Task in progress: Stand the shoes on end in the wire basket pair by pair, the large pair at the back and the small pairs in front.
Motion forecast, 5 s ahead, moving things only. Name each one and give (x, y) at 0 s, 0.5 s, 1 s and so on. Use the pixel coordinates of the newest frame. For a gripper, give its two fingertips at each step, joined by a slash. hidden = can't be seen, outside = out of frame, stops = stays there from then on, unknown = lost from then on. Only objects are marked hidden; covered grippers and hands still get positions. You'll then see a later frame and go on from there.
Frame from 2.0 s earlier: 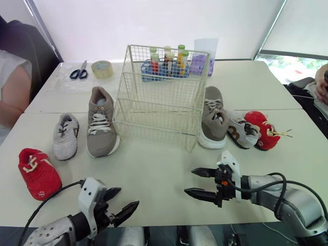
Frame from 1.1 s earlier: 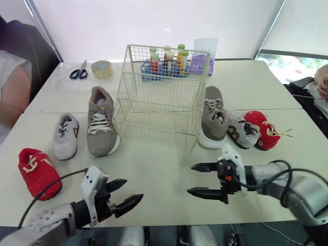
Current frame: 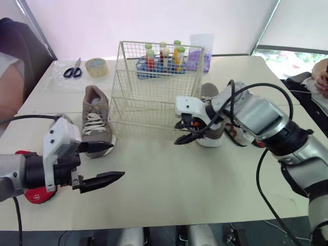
white wire basket: (156, 95) (156, 93) (155, 95) (154, 92) (146, 99) (148, 99) stops
large grey sneaker: (211, 115) (210, 115) (208, 115) (208, 114) (207, 114) (208, 115) (208, 115) (208, 115) (208, 116) (214, 104) (236, 48)
small white shoe: (239, 128) (238, 128) (236, 127) (235, 127) (236, 127) (238, 127) (237, 127) (237, 128) (237, 128) (236, 127) (234, 122)
left gripper: (114, 146)/(125, 173) (114, 142)/(126, 169) (113, 140)/(125, 165) (114, 141)/(126, 165) (116, 139)/(129, 162) (117, 137)/(128, 159) (142, 128)/(156, 147) (150, 129)/(166, 145) (148, 131)/(165, 147) (146, 129)/(163, 144) (142, 116)/(156, 128)
right gripper: (174, 127)/(174, 143) (179, 125)/(177, 131) (181, 130)/(180, 137) (176, 129)/(175, 135) (171, 132)/(172, 142) (191, 87)/(188, 108) (206, 104)/(210, 111) (214, 113)/(212, 116) (213, 116)/(204, 120) (221, 107)/(217, 109) (247, 62)/(240, 67)

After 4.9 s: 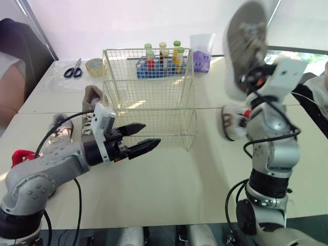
large grey sneaker: (246, 50) (198, 41) (150, 32) (128, 30) (93, 17) (79, 4) (108, 15) (100, 18) (103, 22) (115, 29) (126, 36)
left gripper: (146, 125)/(161, 140) (128, 78)/(139, 82) (110, 32)/(116, 25) (98, 13)/(101, 1) (64, 11)/(62, 0) (54, 3)/(49, 0) (87, 23)/(84, 11) (84, 30)/(79, 19) (84, 35)/(81, 25) (93, 45)/(90, 35) (100, 54)/(98, 45)
right gripper: (254, 67)/(247, 71) (220, 44)/(212, 50) (185, 22)/(176, 30) (169, 19)/(158, 29) (198, 49)/(197, 42) (182, 49)/(178, 33) (154, 33)/(141, 24) (154, 30)/(136, 18) (152, 24)/(130, 8) (147, 27)/(129, 14) (143, 32)/(131, 22)

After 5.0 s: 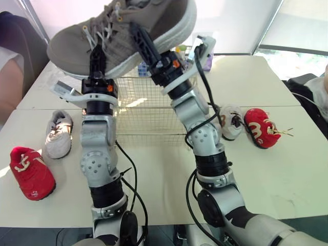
large grey sneaker: (126, 36) (128, 27) (149, 13) (154, 29) (159, 46) (164, 59) (168, 60) (171, 61) (171, 61) (171, 61) (174, 61)
large grey sneaker: hidden hidden (96, 120) (94, 121) (92, 122) (91, 123) (93, 121) (95, 120) (95, 119) (93, 105) (101, 54)
small white shoe: (59, 135) (59, 135) (59, 135) (57, 136) (55, 138) (53, 138) (56, 136) (59, 135) (59, 135) (59, 134) (62, 133)
left gripper: (100, 54)/(98, 45) (113, 47)/(117, 36) (128, 82)/(148, 94) (113, 89)/(132, 103) (99, 96)/(116, 112) (87, 101)/(100, 117) (82, 101)/(90, 108) (82, 103)/(86, 104) (91, 108)/(96, 108) (86, 96)/(88, 94) (83, 36)/(88, 35)
right gripper: (143, 32)/(131, 22) (155, 20)/(143, 10) (192, 0)/(184, 0) (191, 7)/(183, 17) (190, 14)/(182, 34) (188, 28)/(182, 57) (184, 75)/(187, 107) (181, 113)/(192, 147) (185, 112)/(192, 147) (195, 100)/(192, 129) (200, 99)/(195, 124)

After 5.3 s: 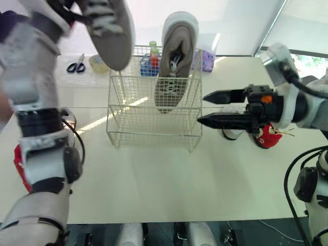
white wire basket: (155, 98) (153, 98) (153, 98) (153, 98) (155, 99) (157, 99) (153, 100) (152, 100) (147, 100) (146, 101) (152, 99)
large grey sneaker: (176, 61) (174, 62) (174, 62) (175, 62) (179, 63) (180, 64) (176, 65) (174, 64) (169, 63) (169, 62) (176, 62)
large grey sneaker: (106, 23) (128, 30) (127, 42) (131, 52) (137, 61) (138, 62) (134, 64) (132, 63) (126, 62) (125, 61) (133, 60)
small white shoe: (233, 123) (231, 122) (231, 122) (231, 122) (233, 123) (234, 124) (231, 122) (231, 120) (231, 117) hidden (145, 47)
small white shoe: (64, 132) hidden (60, 133) (60, 133) hidden (66, 133) (63, 134) (61, 135) (56, 138) (54, 139) (60, 135)
left gripper: (82, 0)/(87, 0) (109, 7)/(116, 8) (108, 28)/(118, 30) (104, 44)/(121, 51) (103, 76)/(126, 90) (128, 131)/(145, 146) (146, 147)/(165, 162) (147, 146)/(166, 163) (124, 113)/(138, 122) (90, 60)/(98, 52) (93, 54)/(102, 31)
right gripper: (202, 98)/(197, 120) (211, 107)/(205, 124) (217, 114)/(211, 129) (216, 118)/(209, 130) (224, 109)/(213, 119) (242, 108)/(222, 112) (239, 130)/(219, 130) (234, 129)/(218, 129) (245, 75)/(234, 75) (240, 13)/(231, 25) (187, 47)/(173, 86)

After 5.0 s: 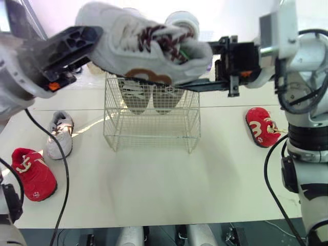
small white shoe: (145, 47) (141, 56) (115, 10) (144, 16) (160, 22) (188, 25) (192, 71) (179, 92) (171, 99) (171, 99) (175, 99)
left gripper: (93, 54)/(102, 31) (104, 53)/(113, 41) (79, 5)/(77, 0) (112, 18)/(118, 7) (122, 41)/(130, 35) (126, 102)/(138, 115) (131, 122)/(143, 136) (135, 127)/(148, 139) (128, 125)/(139, 136) (18, 108)/(44, 110) (28, 127)/(50, 130)
right gripper: (187, 47)/(173, 86) (182, 52)/(170, 92) (214, 50)/(217, 38) (179, 15)/(183, 2) (188, 18)/(189, 7) (217, 11)/(212, 11) (197, 54)/(194, 64) (182, 68)/(182, 90) (204, 73)/(202, 93) (183, 129)/(200, 166) (178, 144)/(190, 180)

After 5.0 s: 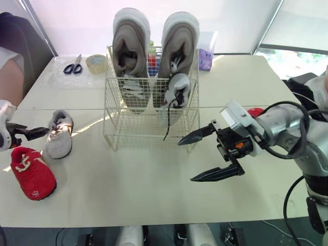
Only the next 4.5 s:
small white shoe: (59, 135) (60, 133) (51, 59) (111, 38) (126, 62) (131, 82) (134, 94) (136, 98) stops
left gripper: (28, 127)/(50, 130) (57, 129)/(62, 128) (40, 55)/(46, 53) (89, 25)/(97, 23) (109, 59)/(119, 61) (117, 78)/(125, 81) (113, 90)/(126, 95) (100, 98)/(124, 108) (146, 143)/(161, 167) (160, 150)/(177, 171)
right gripper: (178, 144)/(190, 180) (177, 137)/(186, 171) (188, 121)/(190, 149) (206, 98)/(205, 117) (207, 97)/(204, 115) (204, 96)/(200, 115) (202, 98)/(198, 116) (202, 101)/(197, 118) (255, 100)/(240, 111) (280, 132)/(257, 133)

